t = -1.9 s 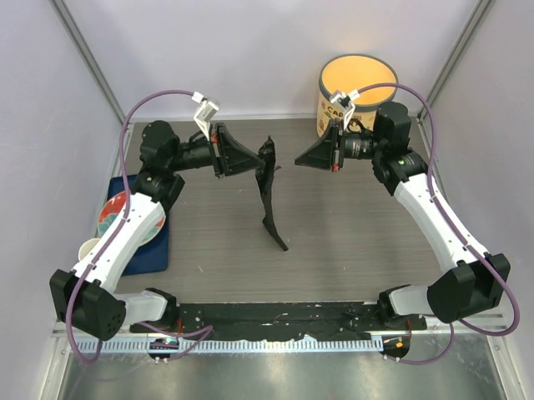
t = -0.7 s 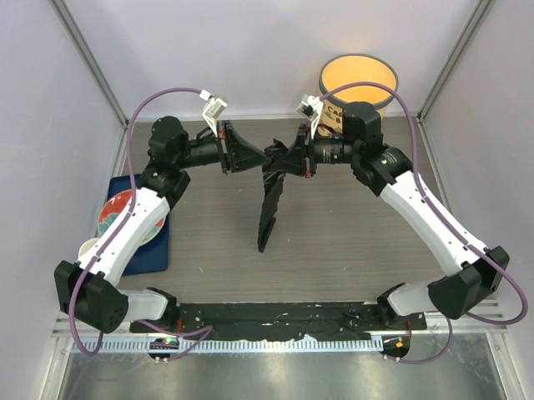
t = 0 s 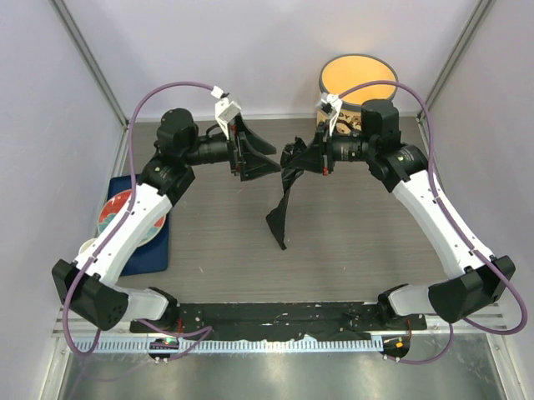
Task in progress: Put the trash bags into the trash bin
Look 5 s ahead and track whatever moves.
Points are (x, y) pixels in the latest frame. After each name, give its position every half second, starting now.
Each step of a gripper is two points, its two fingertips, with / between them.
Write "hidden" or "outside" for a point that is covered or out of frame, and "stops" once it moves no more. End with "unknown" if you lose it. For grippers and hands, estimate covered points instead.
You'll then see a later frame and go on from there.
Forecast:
black trash bag: (285, 188) (283, 188) (288, 176) (293, 165) (306, 177) (305, 179) (302, 182) (304, 175) (304, 170) (307, 173) (284, 219)
robot's left gripper: (275, 150)/(280, 165) (282, 156)/(282, 156) (246, 144)/(247, 144) (228, 143)/(228, 143) (248, 182)/(248, 182) (244, 184)/(250, 205) (262, 154)/(276, 173) (282, 151)/(299, 162) (307, 145)/(312, 146) (273, 204)/(274, 204) (248, 239)/(248, 239)
robot's right gripper: (289, 164)/(290, 164) (285, 168)/(285, 168) (313, 152)/(314, 152) (347, 131)/(348, 131) (336, 124)/(336, 124) (310, 138)/(310, 138) (307, 131)/(307, 131) (313, 118)/(313, 118) (311, 118)/(311, 118) (325, 122)/(325, 122) (294, 169)/(294, 169)

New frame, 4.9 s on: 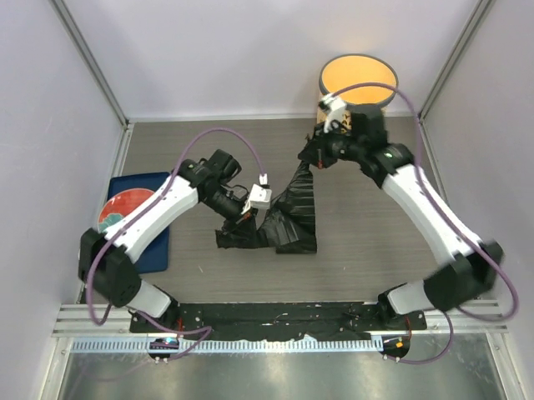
black trash bag: (285, 217) (275, 224) (269, 227) (269, 228) (268, 227) (265, 224) (268, 222) (272, 224) (280, 225) (282, 227) (281, 221)
robot's left gripper: (257, 240)/(257, 240) (245, 230)/(245, 230) (246, 228)/(246, 228) (245, 226)/(245, 226) (244, 226)/(244, 226) (235, 222)/(235, 222) (232, 194)/(234, 209) (264, 211)/(264, 232) (277, 209)/(279, 231) (279, 218)/(281, 237) (281, 212)/(281, 213)
robot's right gripper: (301, 156)/(301, 156) (289, 180)/(301, 179) (280, 210)/(292, 215) (276, 219)/(290, 226) (275, 224)/(288, 231) (294, 219)/(294, 219) (289, 211)/(289, 211) (287, 207)/(287, 207) stops

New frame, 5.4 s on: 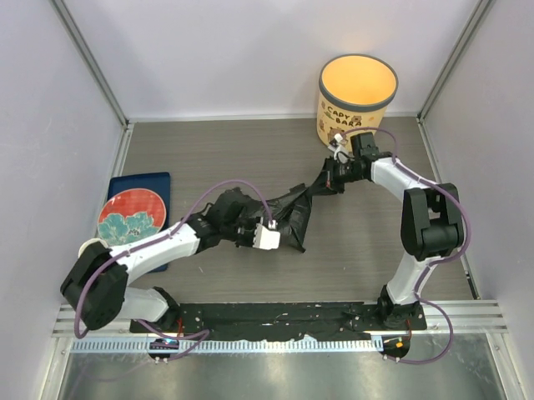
black trash bag: (282, 214) (276, 234) (274, 239) (274, 241) (275, 230) (277, 219) (279, 216) (282, 214) (286, 214) (290, 215) (293, 218)
robot's left gripper: (265, 237)/(265, 238) (251, 254)/(248, 264) (260, 212)/(265, 229) (261, 228)/(262, 229) (265, 207)/(265, 208) (281, 201)/(281, 201) (283, 195)/(283, 195) (253, 170)/(264, 193) (285, 187)/(292, 197) (298, 189)/(302, 194) (291, 194)/(291, 194)
robot's right gripper: (307, 194)/(307, 194) (304, 226)/(304, 226) (305, 237)/(305, 237) (306, 242)/(306, 242) (315, 209)/(326, 198) (295, 216)/(298, 202) (278, 228)/(278, 226) (292, 215)/(292, 215) (291, 216)/(292, 216) (289, 215)/(289, 215) (296, 214)/(296, 214)

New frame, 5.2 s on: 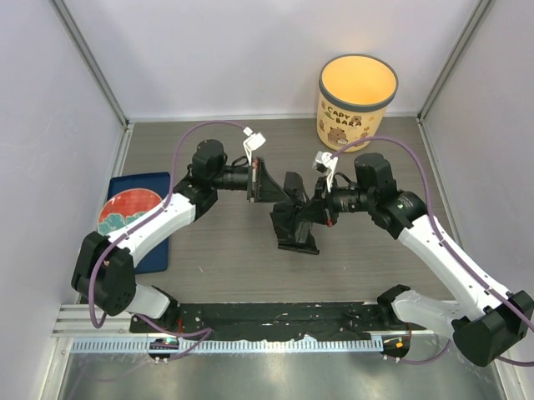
black trash bag: (294, 218) (299, 224) (304, 225) (302, 221) (298, 222) (292, 222) (286, 223) (284, 230) (284, 232) (283, 231) (282, 227)
robot's left gripper: (289, 196)/(289, 196) (289, 194)/(292, 199) (303, 200)/(304, 201) (306, 198)/(307, 202) (304, 199)/(304, 200) (289, 200)/(289, 200) (290, 201)/(290, 201) (290, 217)/(290, 217) (289, 219)/(289, 219) (288, 220)/(288, 220) (287, 210)/(285, 223)
robot's right gripper: (298, 216)/(298, 216) (303, 223)/(303, 223) (299, 218)/(299, 218) (299, 216)/(299, 216) (299, 216)/(299, 216) (307, 224)/(307, 223) (304, 231)/(310, 215) (294, 218)/(295, 213) (286, 221)/(287, 212) (288, 220)/(288, 219) (288, 214)/(288, 213)

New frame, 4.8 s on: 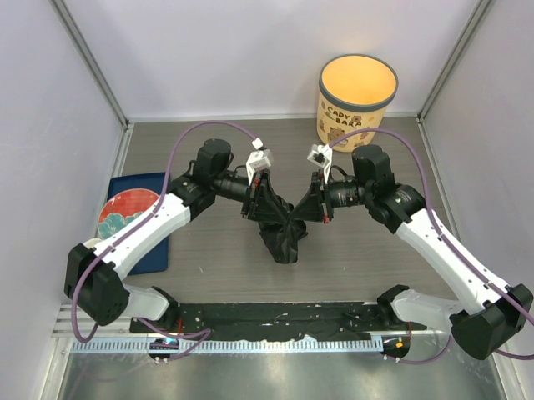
black trash bag: (282, 229) (283, 224) (280, 224) (279, 226) (279, 228) (275, 230) (275, 227) (277, 226) (279, 224) (280, 219) (279, 216)
robot's left gripper: (287, 215)/(286, 221) (289, 205)/(290, 218) (286, 213)/(286, 213) (286, 218)/(286, 218) (278, 213)/(278, 213) (273, 217)/(273, 217) (278, 218)/(278, 218) (281, 213)/(281, 213) (282, 212)/(282, 213) (283, 203)/(283, 203) (285, 203)/(285, 203)
robot's right gripper: (289, 216)/(289, 216) (286, 209)/(286, 209) (286, 208)/(291, 200) (285, 211)/(290, 198) (290, 211)/(290, 211) (294, 208)/(294, 208) (284, 194)/(293, 182) (291, 210)/(294, 202) (297, 195)/(303, 189) (321, 194)/(328, 188) (287, 191)/(291, 186)

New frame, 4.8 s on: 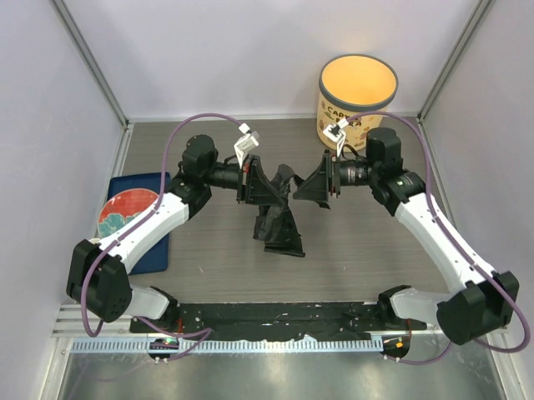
black trash bag: (280, 213) (278, 218) (279, 217) (276, 217) (279, 219) (281, 220) (284, 217) (279, 221) (283, 227) stops
robot's left gripper: (284, 202)/(284, 202) (285, 203)/(285, 203) (285, 204)/(285, 204) (280, 213)/(280, 213) (281, 212)/(281, 212) (279, 209)/(279, 209) (276, 205)/(276, 208) (282, 206)/(282, 206) (275, 197)/(275, 198) (279, 204)/(278, 211) (288, 204)/(288, 210)
robot's right gripper: (295, 195)/(299, 188) (280, 195)/(282, 189) (283, 197)/(283, 197) (297, 196)/(297, 196) (282, 206)/(284, 199) (283, 204)/(283, 204) (287, 205)/(287, 205) (282, 210)/(285, 200) (283, 211)/(283, 211) (289, 212)/(289, 212) (286, 214)/(286, 214)

